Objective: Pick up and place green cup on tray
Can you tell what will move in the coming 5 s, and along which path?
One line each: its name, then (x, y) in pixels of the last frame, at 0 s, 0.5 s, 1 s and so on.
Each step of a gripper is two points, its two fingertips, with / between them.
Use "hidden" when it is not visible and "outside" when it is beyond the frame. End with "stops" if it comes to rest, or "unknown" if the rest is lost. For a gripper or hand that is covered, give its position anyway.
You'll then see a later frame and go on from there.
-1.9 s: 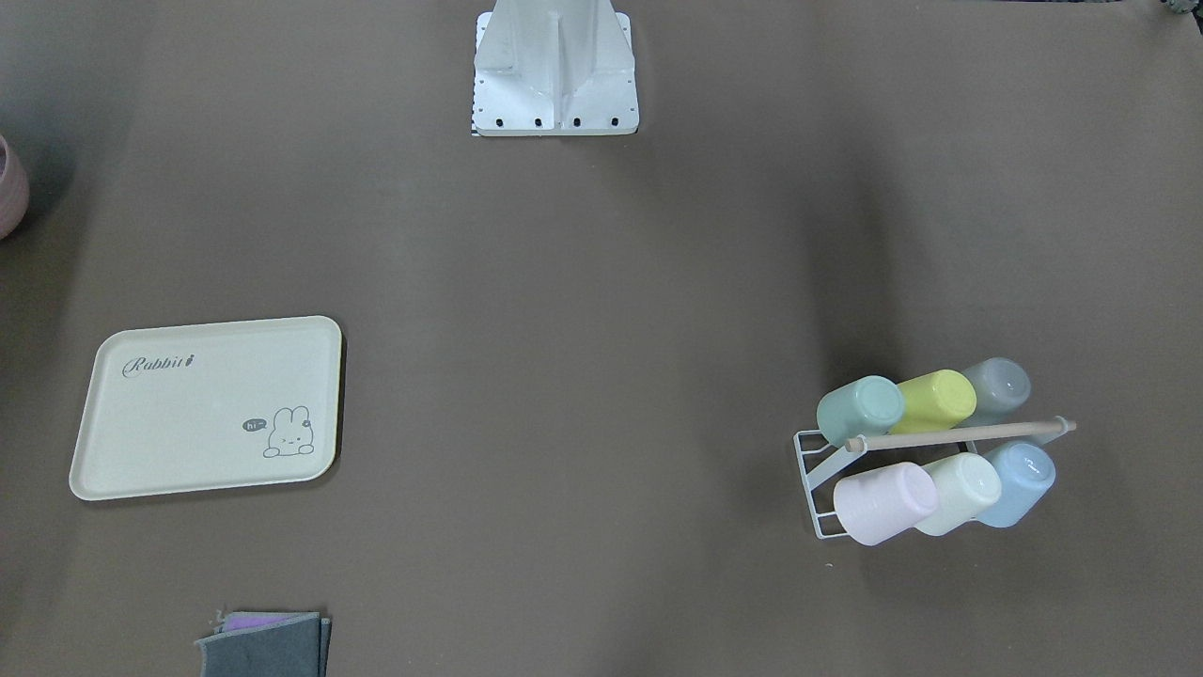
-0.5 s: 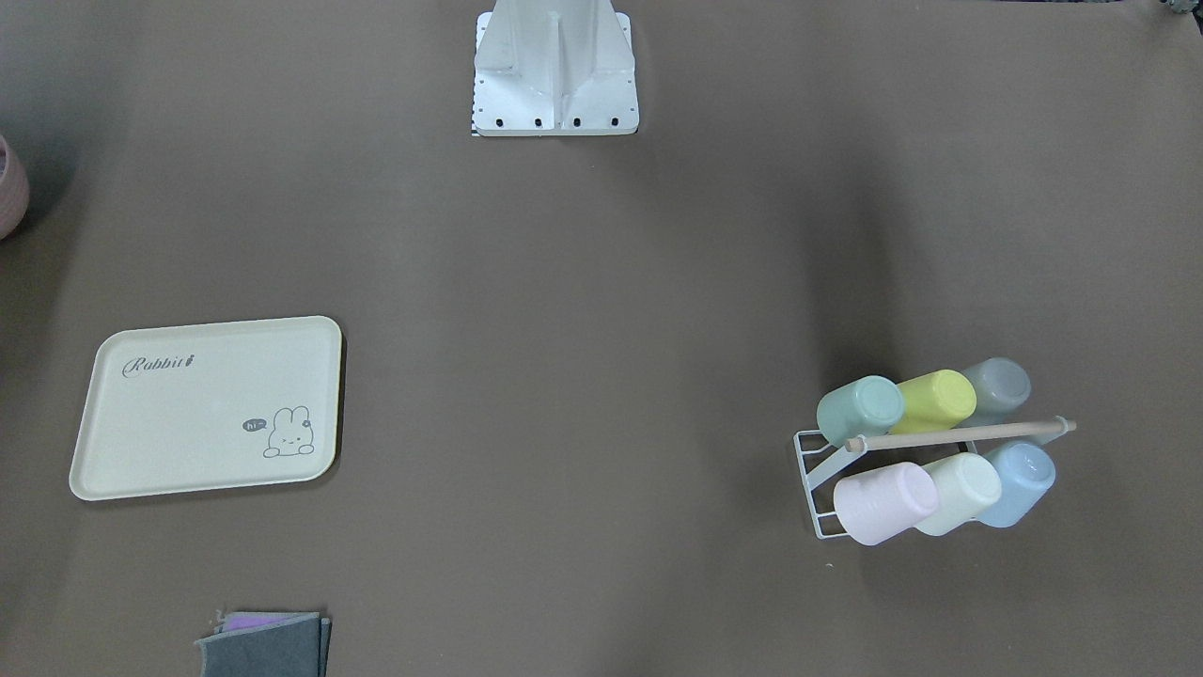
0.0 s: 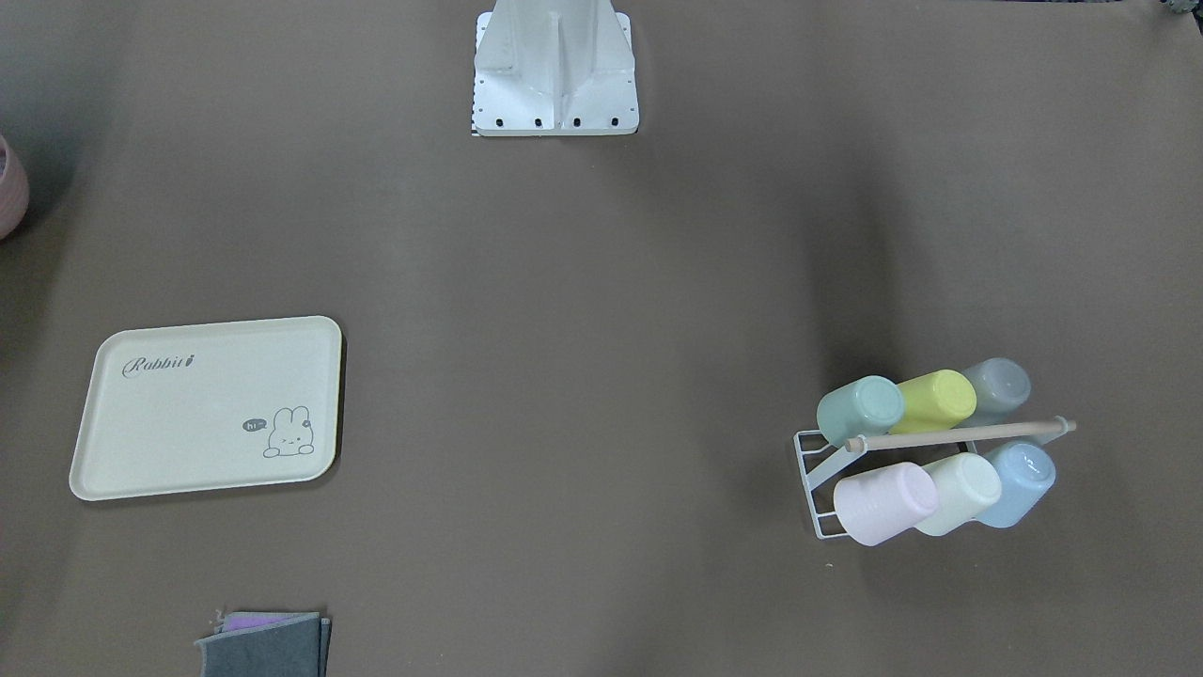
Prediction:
robot's left gripper: outside outside outside outside outside outside/(1191, 244) (1126, 233)/(1047, 232) (1012, 223)/(931, 210) (936, 220)/(858, 200) (859, 214)/(786, 180) (809, 228)/(746, 192)
robot's right gripper: outside outside outside outside outside (47, 372)/outside (78, 398)/(9, 409) (92, 401)/(23, 414) (94, 409)/(42, 419) (95, 416)/(57, 424) (98, 420)/(68, 426)

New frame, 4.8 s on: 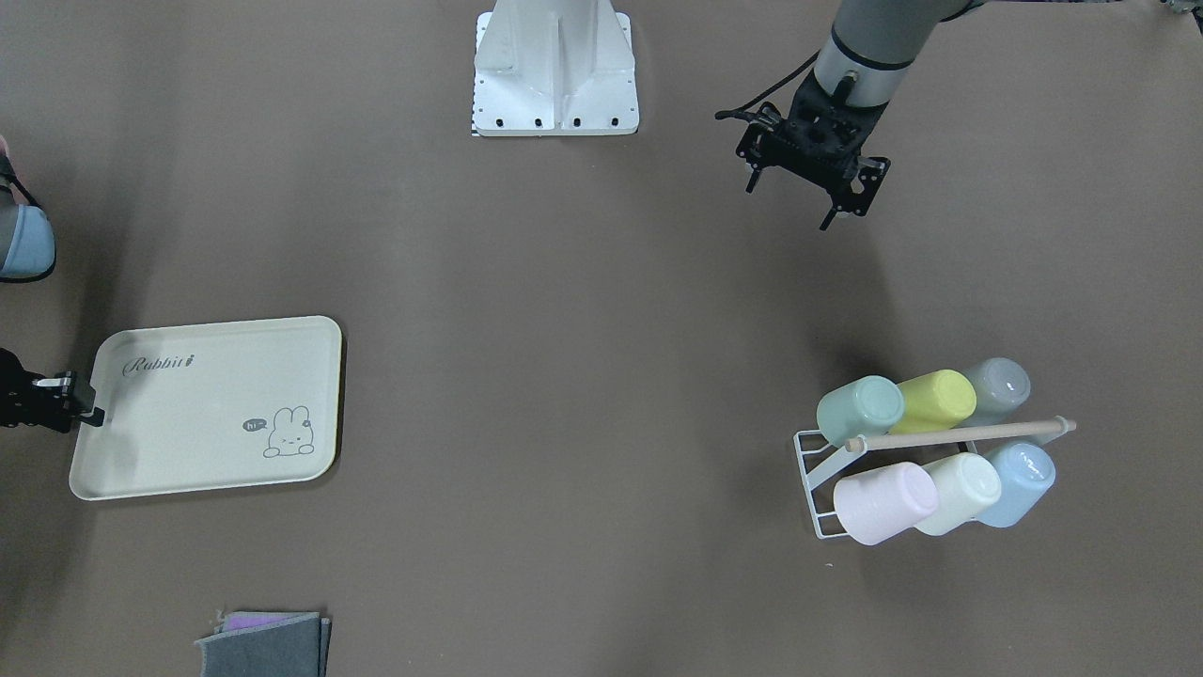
white rabbit tray: (209, 406) (210, 405) (211, 403) (224, 406) (282, 411) (417, 380) (494, 365) (557, 353) (560, 360) (555, 370) (550, 377)
robot's left gripper: (822, 223)/(755, 189) (787, 240)/(736, 200) (782, 278)/(776, 246) (790, 312)/(813, 287) (811, 329)/(859, 305) (822, 353)/(875, 326) (821, 372)/(876, 344) (826, 389)/(880, 360) (817, 397)/(875, 368) (825, 408)/(884, 377) (827, 418)/(886, 386)
robot's right gripper: (97, 419)/(65, 426) (98, 420)/(74, 425) (96, 421)/(81, 424) (99, 427)/(95, 428) (146, 429)/(143, 429) (284, 388)/(280, 388) (405, 339)/(402, 339) (441, 363)/(438, 364) (447, 381)/(444, 382) (440, 384)/(437, 384) (430, 382)/(427, 382)

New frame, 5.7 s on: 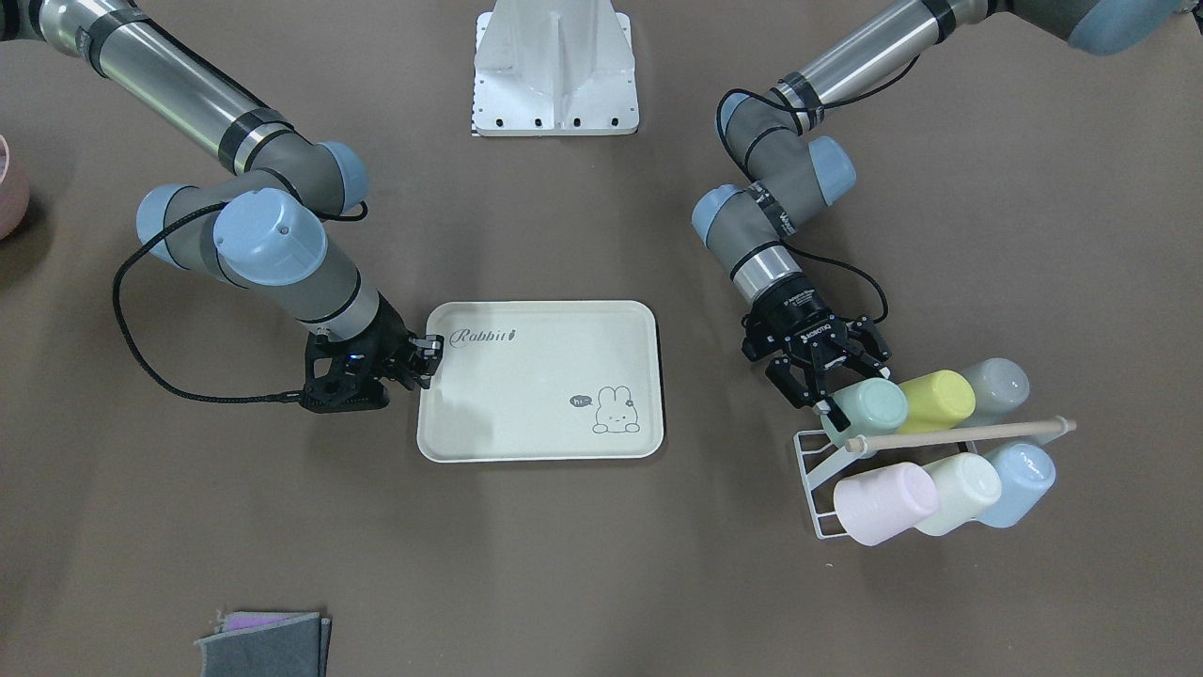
green cup: (865, 410) (875, 407) (885, 400) (903, 355) (841, 348) (747, 356) (653, 364) (589, 353) (537, 334) (503, 329) (516, 355)
robot's left gripper: (848, 426)/(891, 402) (867, 430)/(911, 405) (868, 417)/(915, 392) (889, 369)/(940, 346) (861, 327)/(909, 322) (762, 339)/(776, 348) (652, 381)/(632, 371) (573, 366)/(546, 339) (527, 337)/(503, 302) (517, 351)/(492, 315) (537, 379)/(508, 342)
robot's right gripper: (422, 382)/(414, 383) (390, 391)/(340, 393) (251, 382)/(167, 395) (11, 319)/outside outside outside outside outside outside stops

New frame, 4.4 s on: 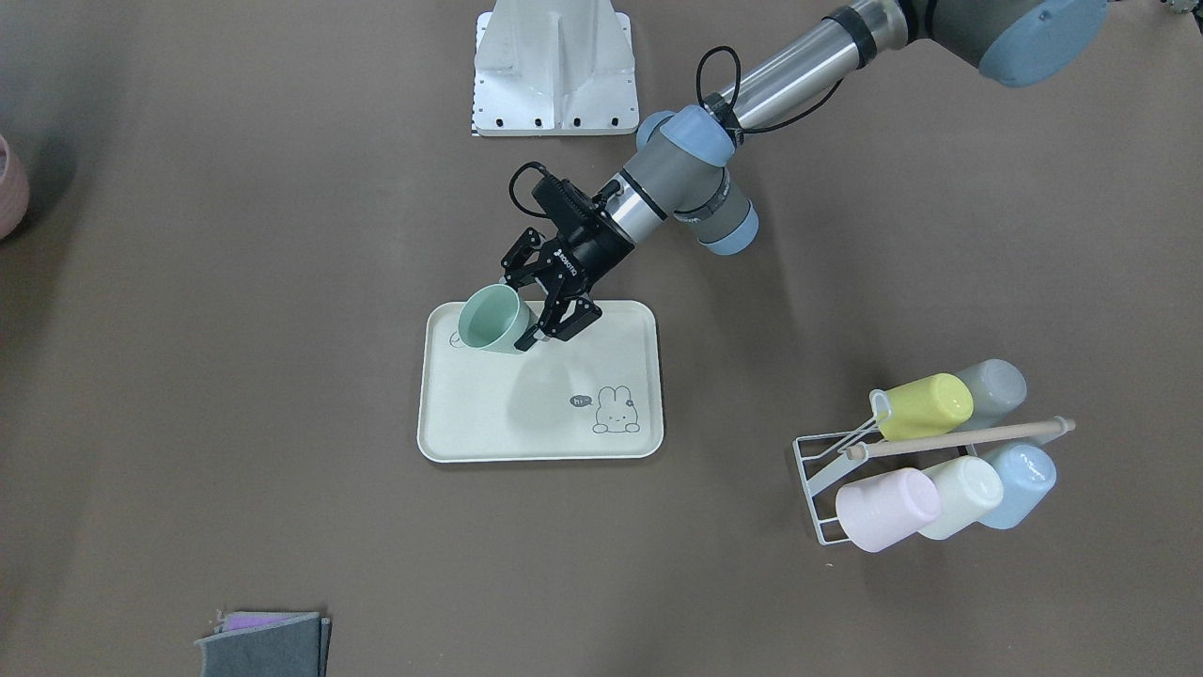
green cup: (498, 320) (515, 353) (517, 359) (513, 352) (513, 344) (535, 333) stops
robot's left gripper: (516, 344)/(491, 308) (535, 376)/(507, 340) (536, 377)/(507, 340) (530, 369)/(502, 332) (531, 368)/(500, 325) (535, 365)/(499, 312) (534, 362)/(497, 309) (532, 375)/(489, 318) (556, 452)/(489, 392) (679, 518)/(581, 468) (1038, 546)/(913, 509)

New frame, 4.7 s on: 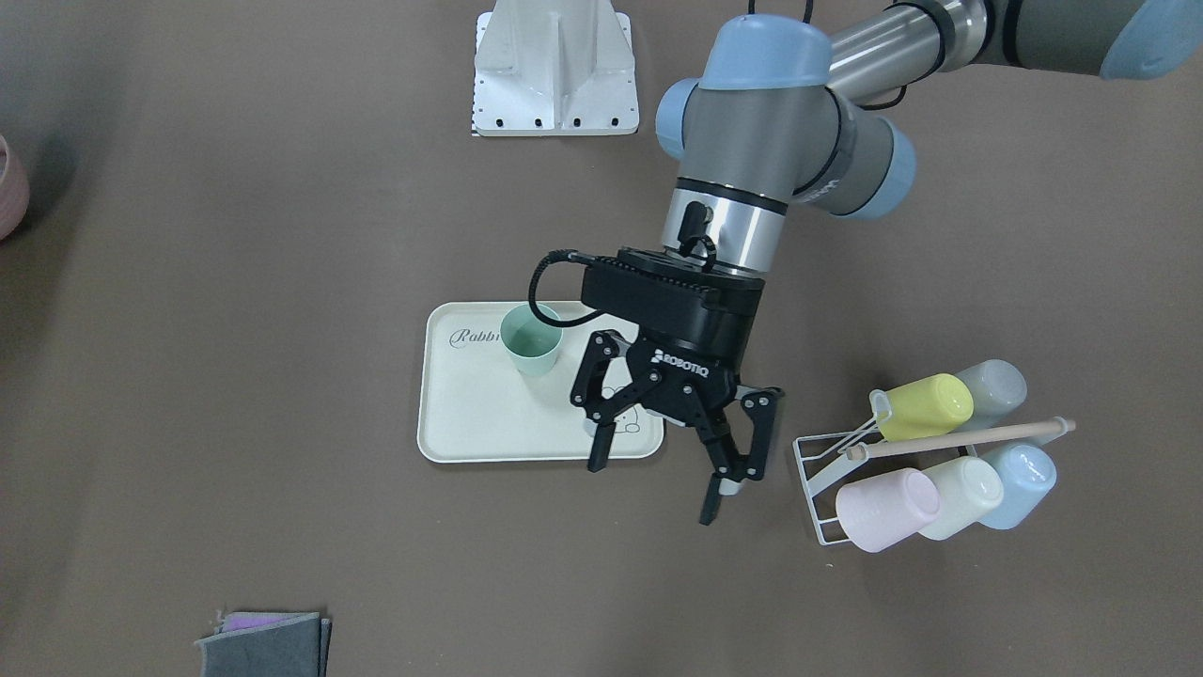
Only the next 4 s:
robot's left gripper: (762, 525)/(655, 480) (1127, 531)/(1004, 501) outside/(1188, 431) outside outside outside stops

